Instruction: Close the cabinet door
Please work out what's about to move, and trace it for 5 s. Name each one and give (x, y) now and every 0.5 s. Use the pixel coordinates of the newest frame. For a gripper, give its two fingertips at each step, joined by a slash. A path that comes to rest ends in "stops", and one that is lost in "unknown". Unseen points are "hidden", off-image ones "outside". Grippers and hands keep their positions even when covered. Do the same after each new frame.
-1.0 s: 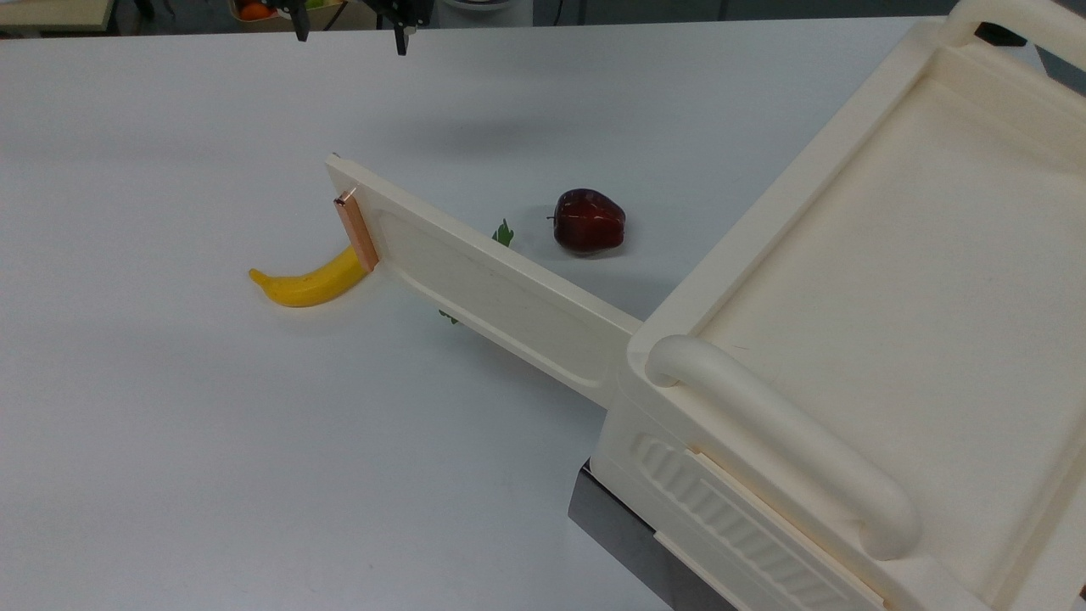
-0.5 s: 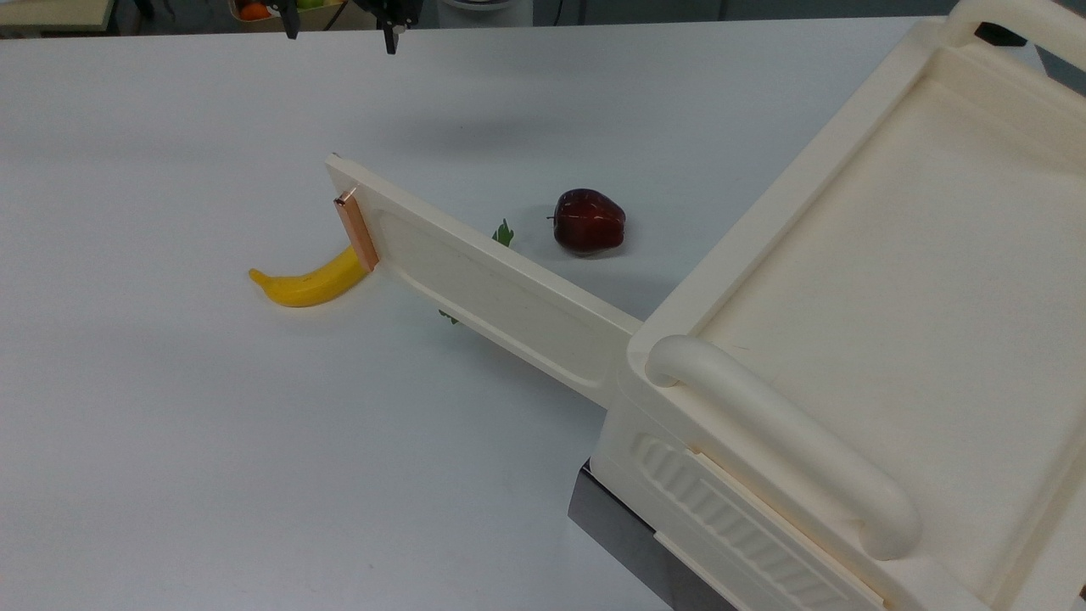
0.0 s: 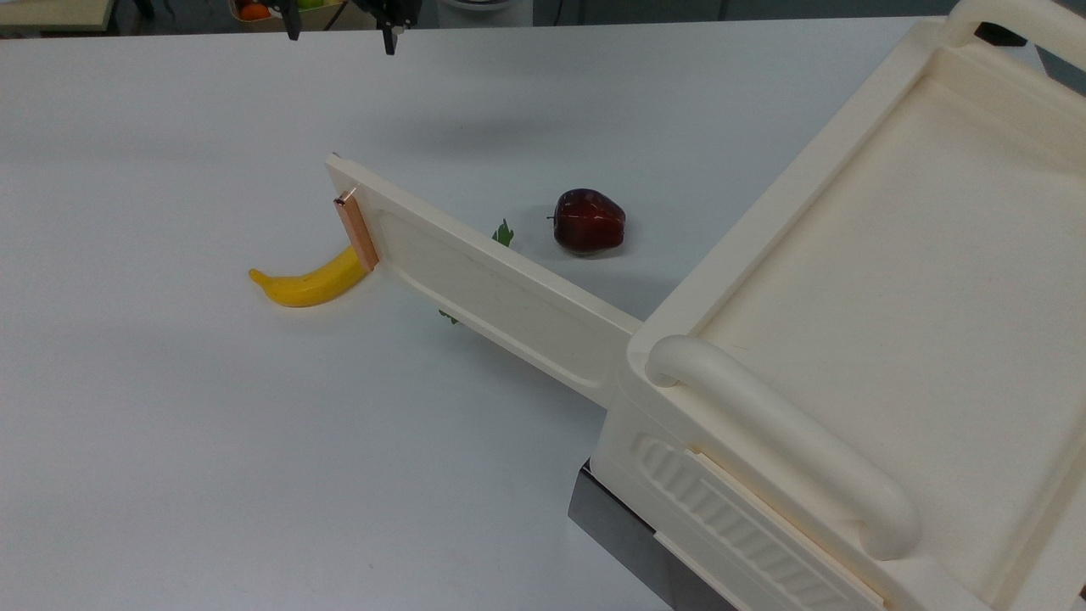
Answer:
cream cabinet door with copper handle: (485, 285) (485, 285) (485, 285) (485, 285) (485, 285) (486, 285) (492, 280) (560, 250) (606, 231) (663, 223) (744, 234)
gripper: (301, 39)/(390, 52) (335, 56)/(354, 58) (336, 59)/(337, 59) (284, 47)/(285, 48) (264, 84)/(266, 84) (355, 199)/(356, 199) (378, 208)/(379, 208) (480, 145)/(482, 145) (559, 122)/(560, 122) (624, 123)/(625, 123) (765, 88)/(766, 88)

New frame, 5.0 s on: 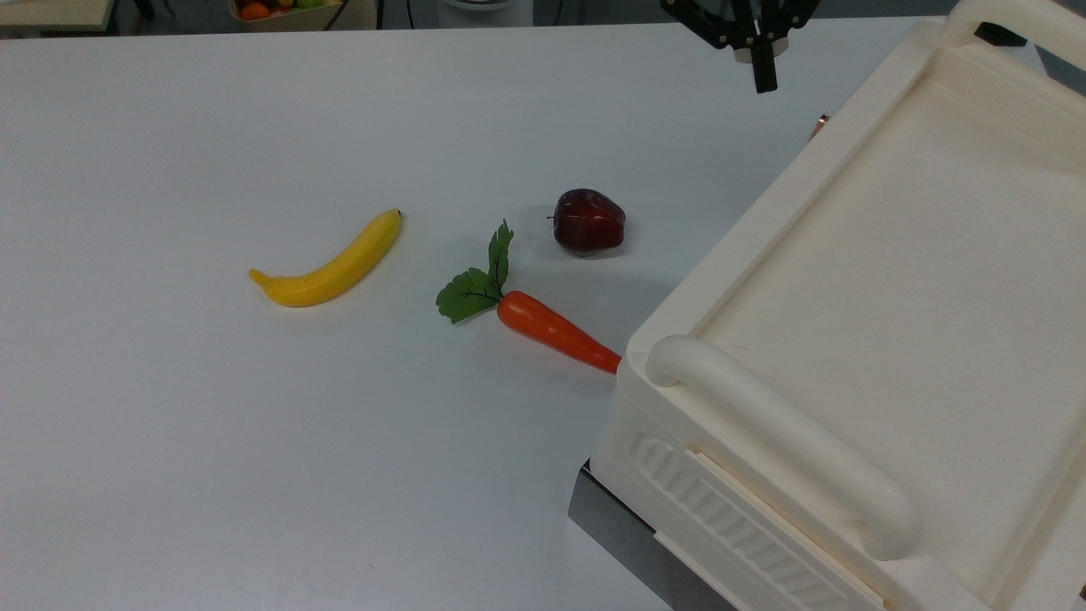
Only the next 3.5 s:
gripper: (768, 87)/(769, 87) (776, 108)/(777, 108) (794, 146)/(795, 146) (804, 154)/(805, 153) (804, 155)/(805, 154) (616, 205)/(617, 205) (419, 141)/(419, 141) (370, 52)/(379, 54)

